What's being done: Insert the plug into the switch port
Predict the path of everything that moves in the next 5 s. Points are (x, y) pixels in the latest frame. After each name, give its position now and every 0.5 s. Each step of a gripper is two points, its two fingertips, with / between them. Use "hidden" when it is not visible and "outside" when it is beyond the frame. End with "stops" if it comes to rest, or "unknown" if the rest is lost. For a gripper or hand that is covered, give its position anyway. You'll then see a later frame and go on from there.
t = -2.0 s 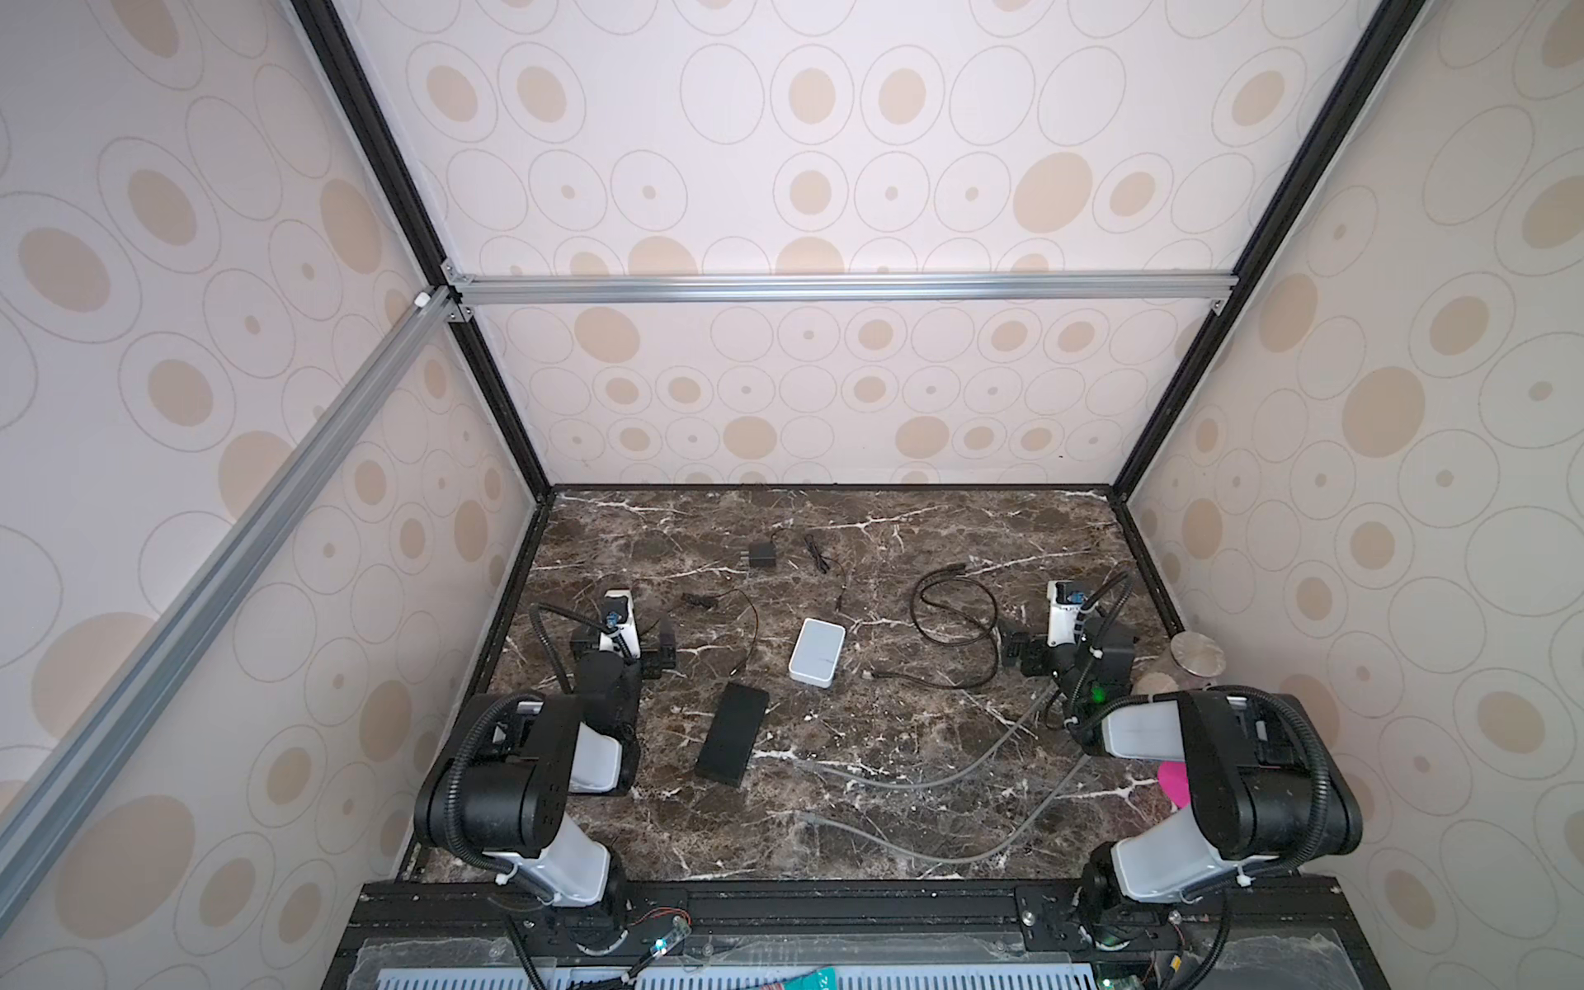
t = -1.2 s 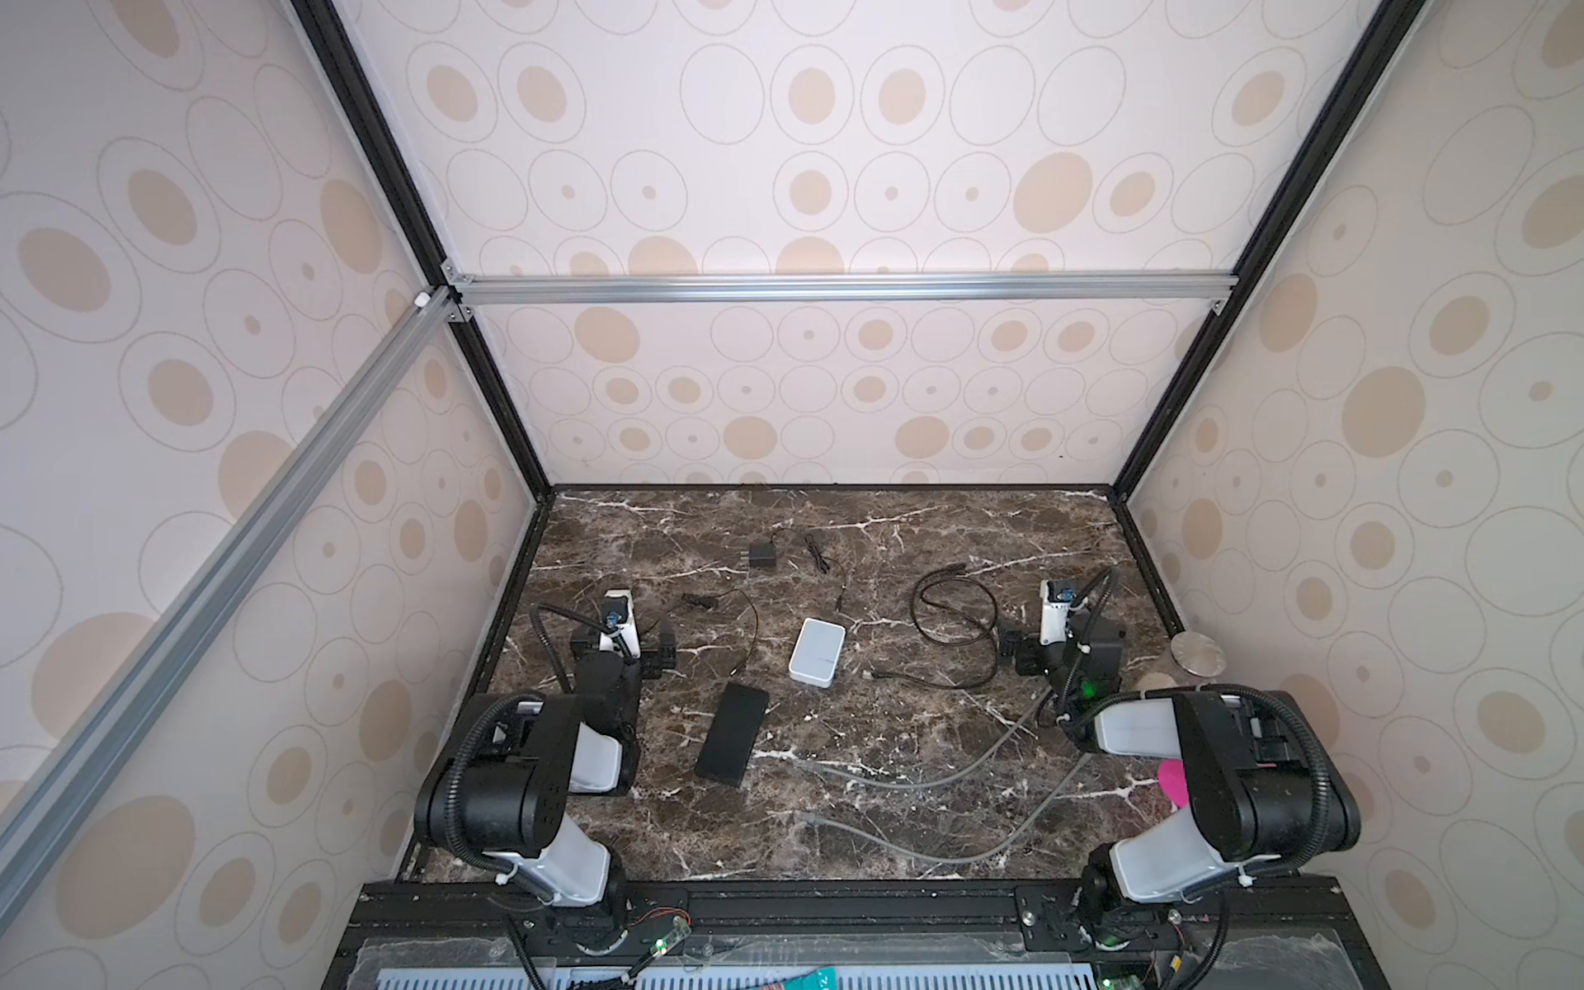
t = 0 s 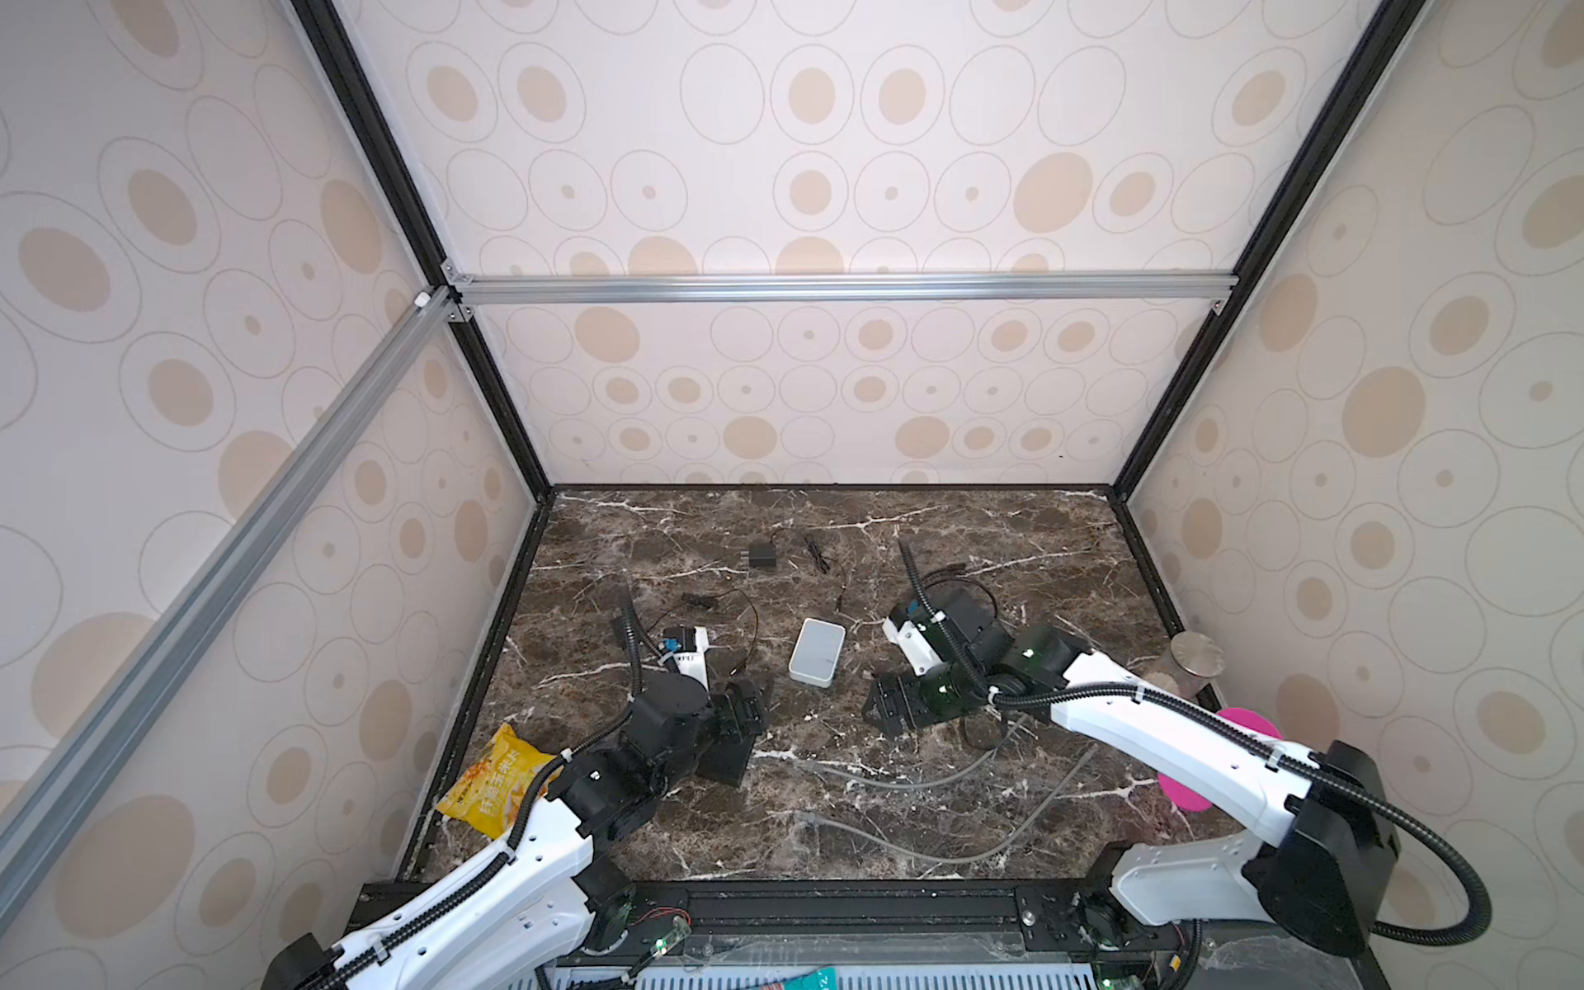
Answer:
robot's left gripper: (714, 686)/(769, 678) (692, 681)/(742, 670) (683, 660)/(736, 664) (662, 670)/(724, 671) (693, 671)/(752, 679) (743, 653)/(783, 667) (770, 654)/(789, 659) (790, 654)/(793, 655) (785, 658)/(790, 660) stops
robot's right gripper: (866, 715)/(913, 702) (764, 644)/(794, 645) (744, 636)/(765, 638) (741, 636)/(750, 638) (766, 632)/(766, 632) (789, 611)/(789, 611) (787, 611)/(787, 611) (786, 611)/(786, 611) (787, 609)/(787, 609) (788, 610)/(788, 610) (839, 596)/(857, 592)

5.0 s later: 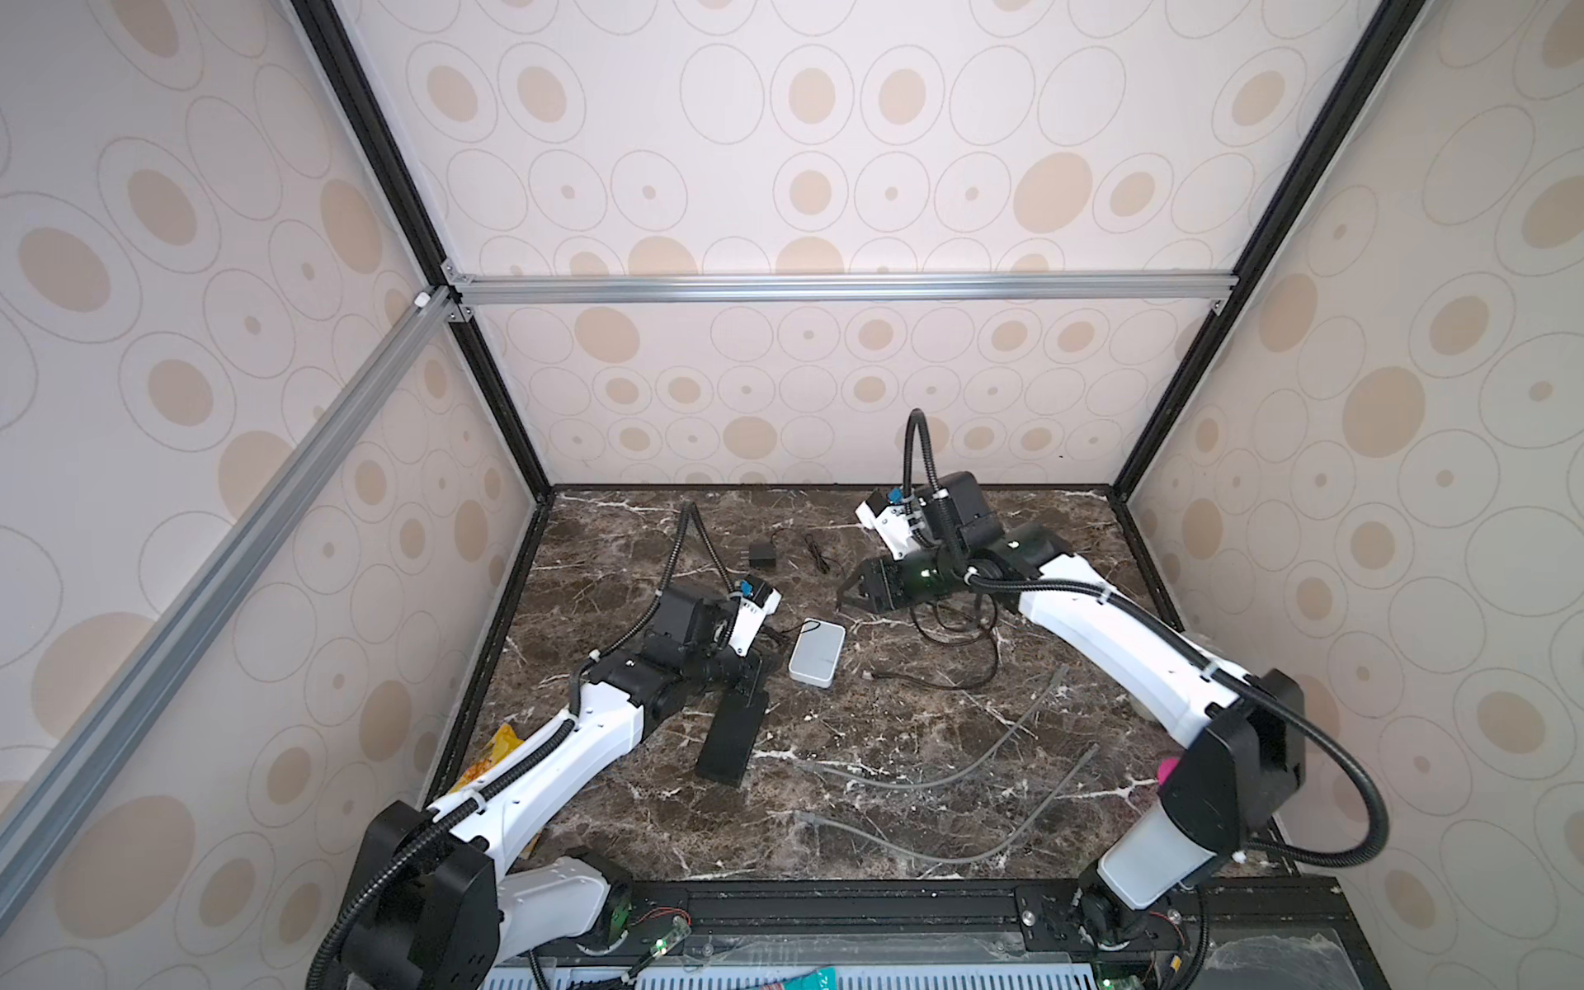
robot's left gripper: (780, 661)/(781, 662) (795, 678)/(795, 678) (803, 689)/(803, 690) (805, 689)/(805, 689) (805, 690)/(805, 690) (805, 691)/(805, 691) (730, 641)/(779, 649) (690, 710)/(743, 692) (746, 673)/(765, 659) (784, 676)/(795, 652) (794, 673)/(802, 656)
robot's right gripper: (839, 596)/(857, 592) (855, 703)/(858, 675) (836, 685)/(834, 668) (825, 691)/(820, 675) (822, 685)/(819, 673) (820, 678)/(820, 677) (816, 651)/(816, 650) (817, 661)/(817, 661) (821, 679)/(821, 678) (818, 675)/(818, 674) (809, 675)/(809, 674)

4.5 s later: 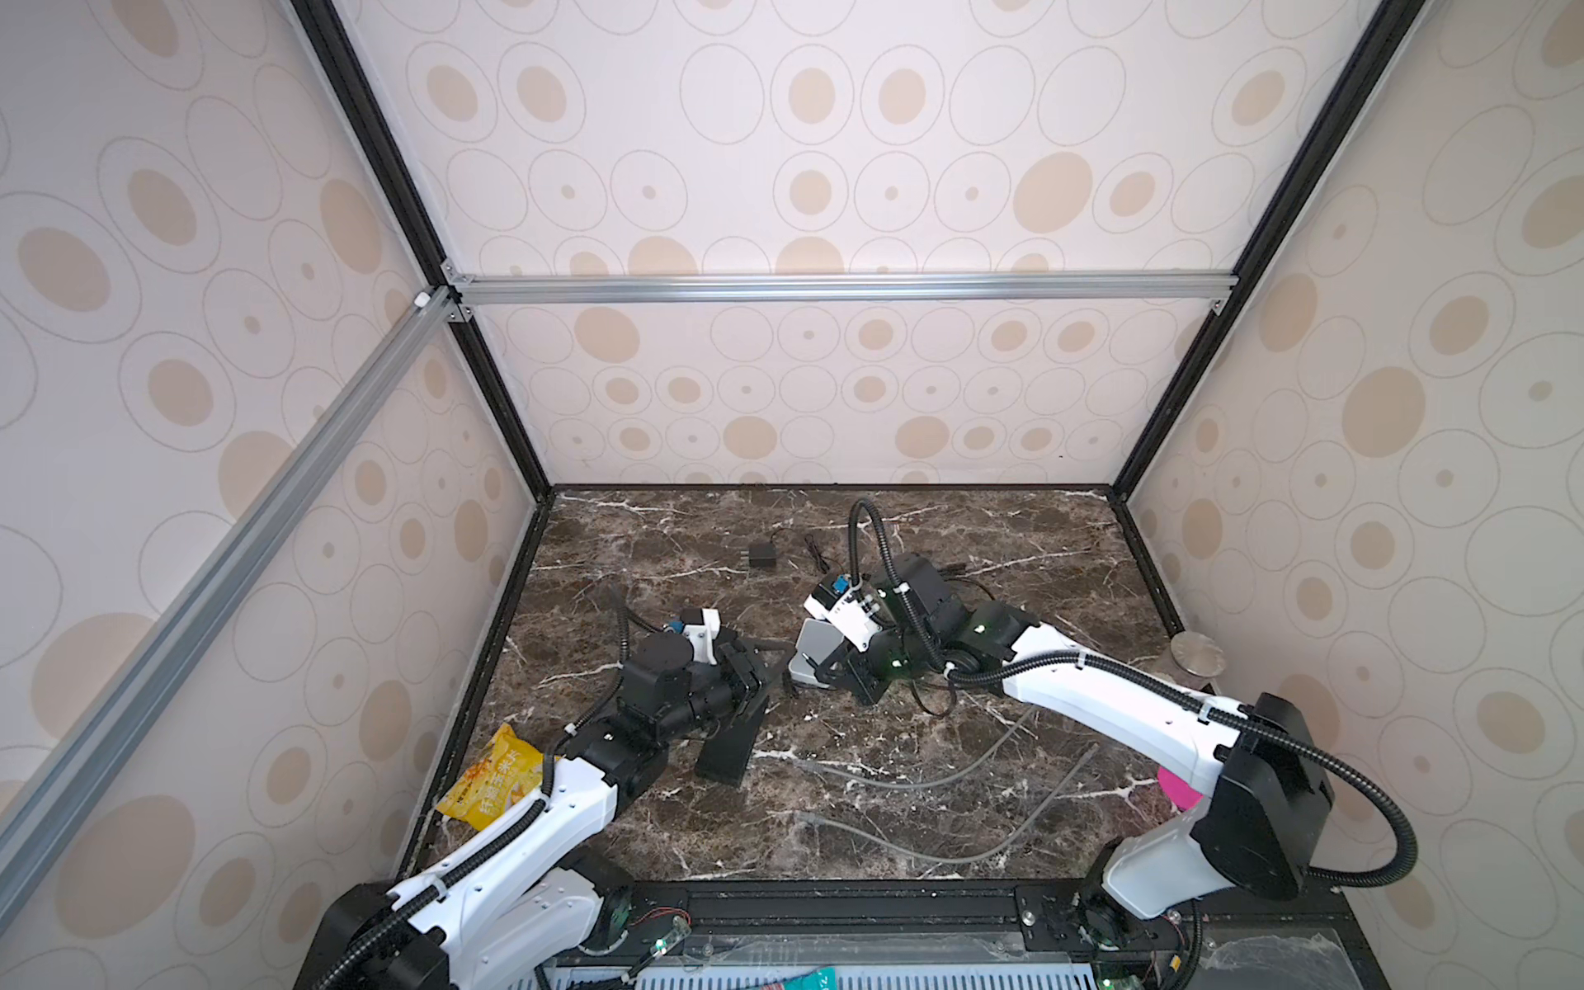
robot's left gripper: (784, 676)/(795, 652) (794, 673)/(802, 656) (794, 668)/(800, 657) (798, 659)/(798, 658) (798, 660)/(798, 660) (799, 661)/(799, 661) (801, 659)/(801, 658) (802, 657)/(802, 657) (802, 657)/(802, 657) (798, 663)/(804, 650) (708, 694)/(749, 657)

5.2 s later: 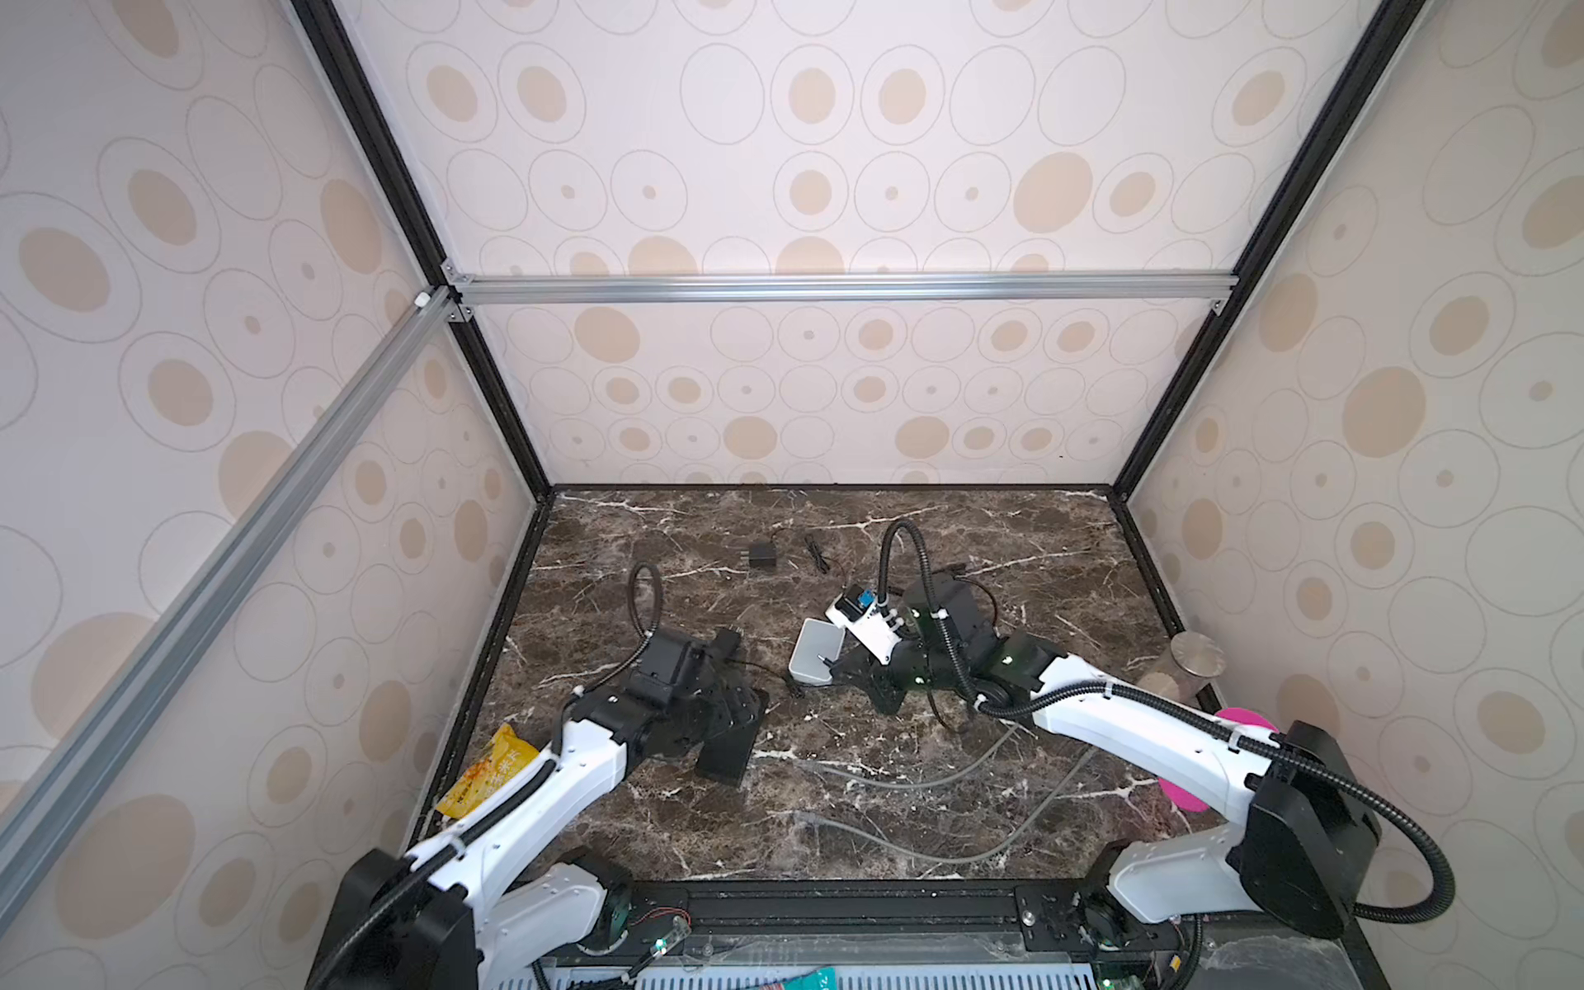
black network switch: (733, 733) (731, 732) (728, 730) (729, 728) (732, 684) (719, 725) (705, 769) stops
robot's left gripper: (706, 734)/(758, 704) (702, 741)/(755, 734) (702, 724)/(761, 726) (718, 729)/(756, 732) (719, 662)/(757, 675) (710, 699)/(730, 737) (706, 765)/(708, 810) (707, 746)/(706, 815) (666, 598)/(735, 626) (672, 767)/(713, 740) (689, 825)/(730, 775)
robot's right gripper: (834, 671)/(834, 670) (835, 678)/(836, 678) (833, 679)/(834, 679) (834, 680)/(834, 680) (835, 677)/(835, 676) (836, 680)/(836, 679) (833, 681)/(834, 680) (831, 687)/(831, 686) (821, 741)/(821, 740) (815, 780)/(815, 779) (808, 780)/(808, 779)

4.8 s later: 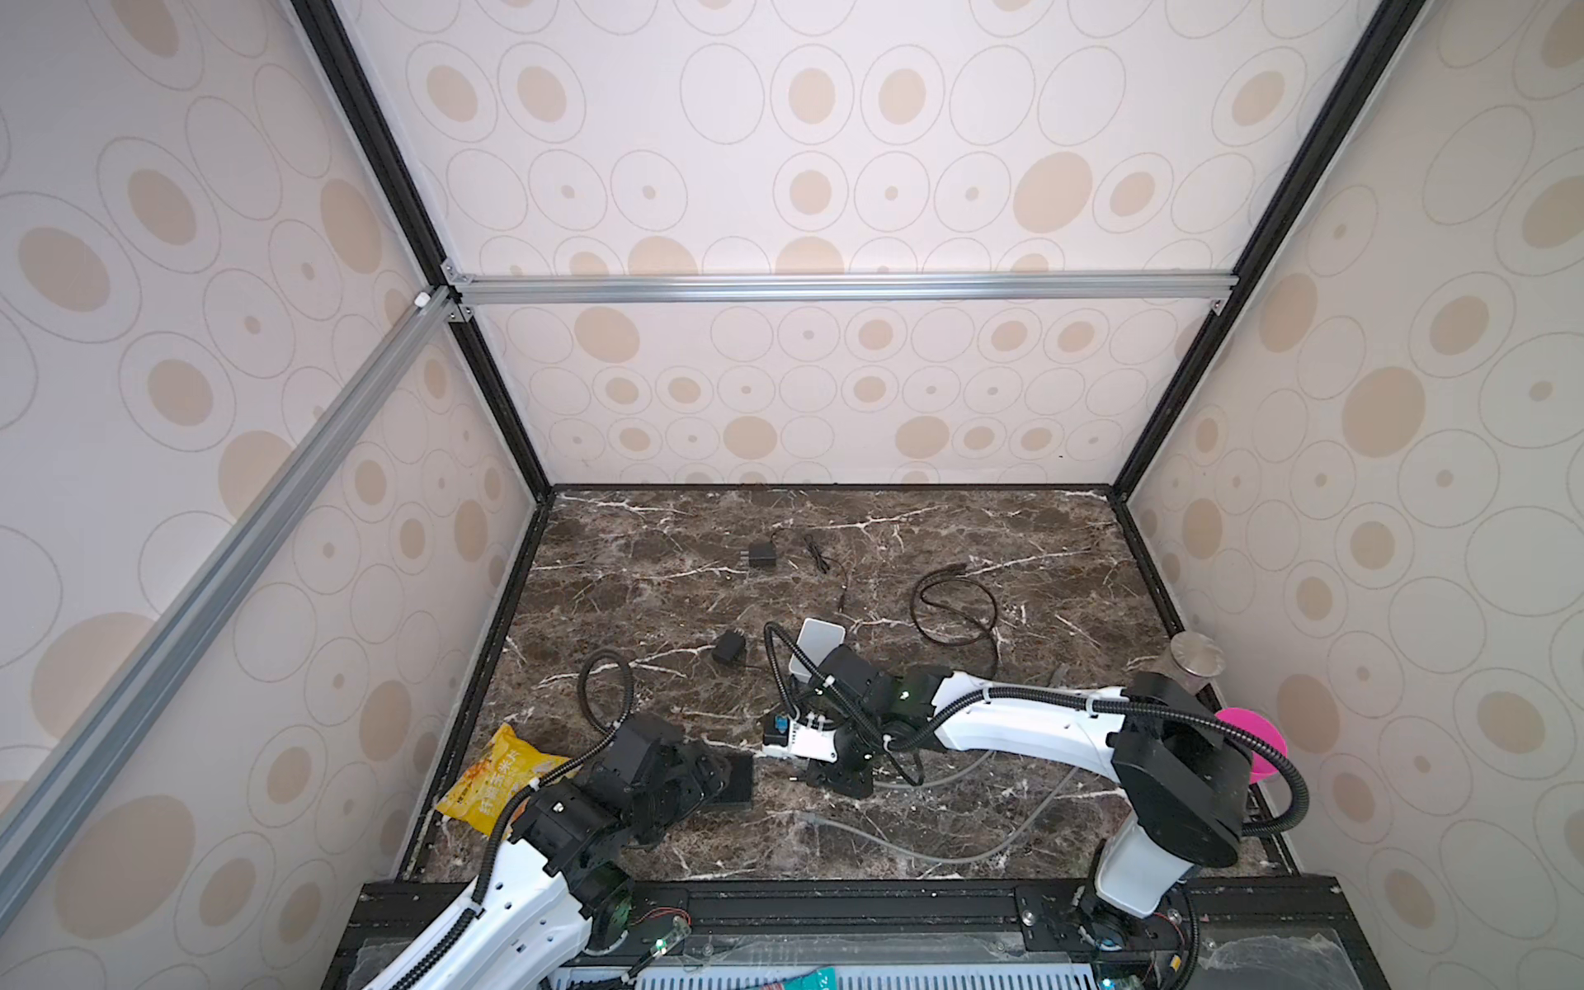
robot's left gripper: (681, 813)/(725, 767) (702, 806)/(737, 756) (674, 784)/(710, 736) (649, 732)/(684, 709) (662, 743)/(687, 730) stops
robot's right gripper: (811, 782)/(811, 781) (805, 777)/(805, 776) (802, 777)/(802, 776) (786, 792)/(786, 791) stops

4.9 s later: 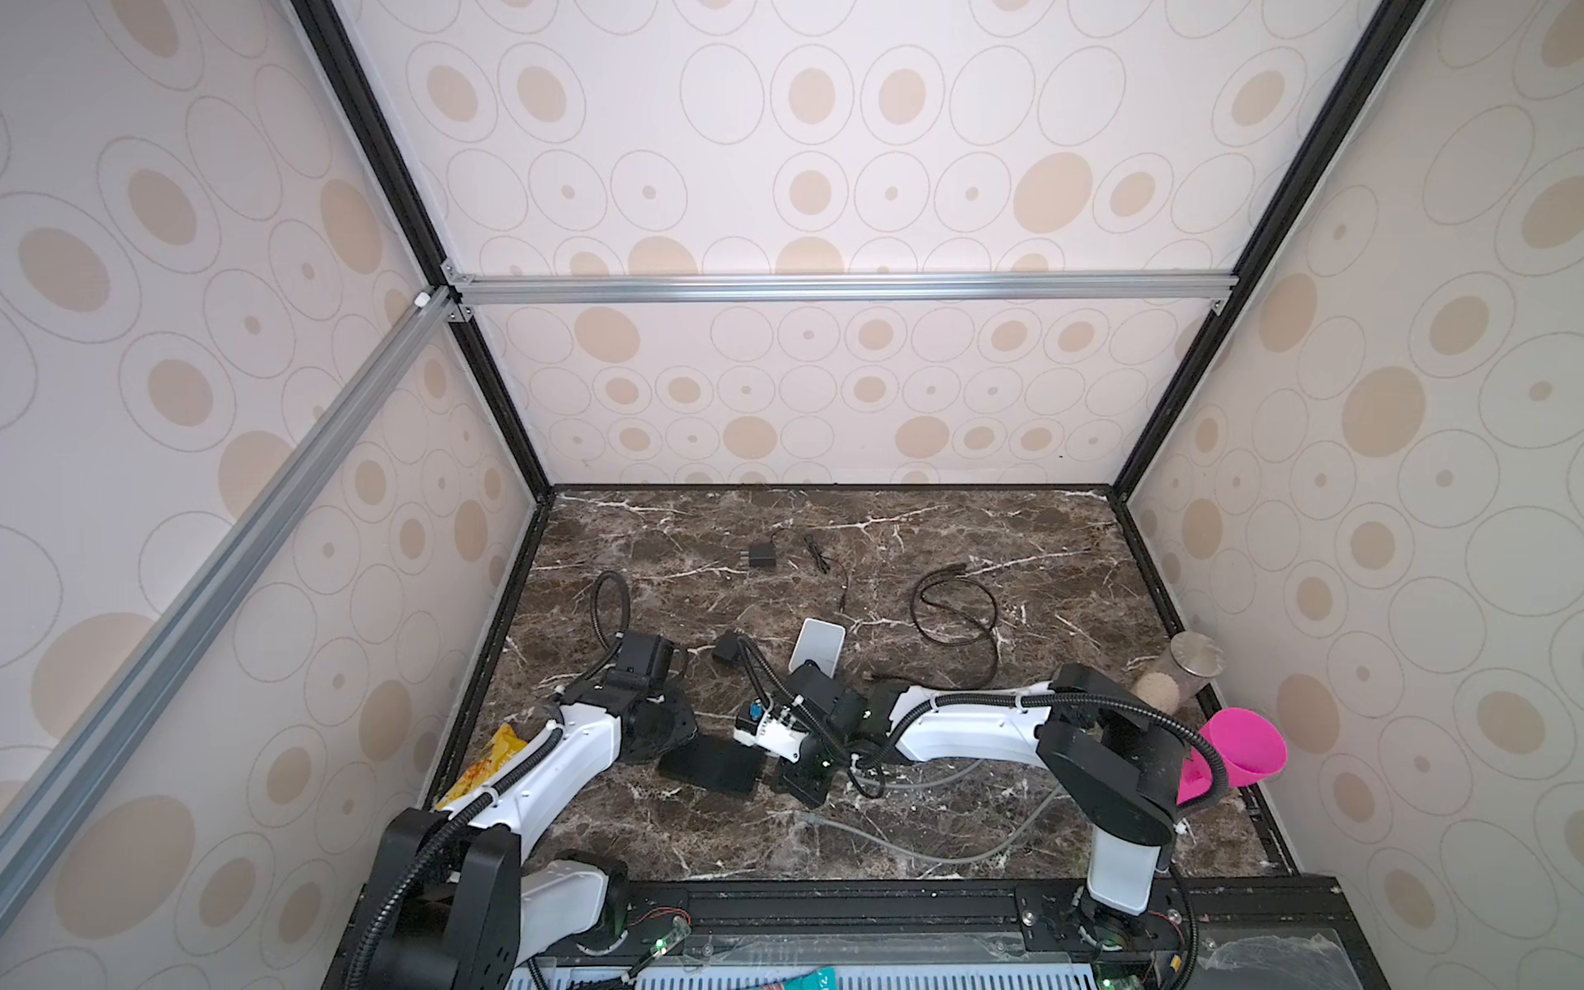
black network switch: (710, 762) (710, 765) (710, 765) (712, 765) (713, 765) (713, 765) (713, 765) (715, 761) (717, 757) (716, 746) (718, 720)
robot's left gripper: (669, 739)/(690, 726) (673, 742)/(691, 729) (675, 741)/(694, 729) (674, 742)/(694, 729) (674, 742)/(694, 729) (675, 742)/(694, 729) (674, 742)/(693, 730) (676, 743)/(696, 729) (680, 742)/(700, 728) (676, 717)/(706, 698) (677, 673)/(712, 656)
robot's right gripper: (774, 788)/(775, 787) (775, 789)/(776, 789) (775, 789)/(775, 788) (774, 791)/(775, 790) (774, 788)/(775, 787) (771, 784)/(772, 784) (770, 784)/(770, 783) (774, 779)/(774, 778) (770, 772)/(774, 766) (769, 756)/(778, 740) (771, 675)/(789, 650)

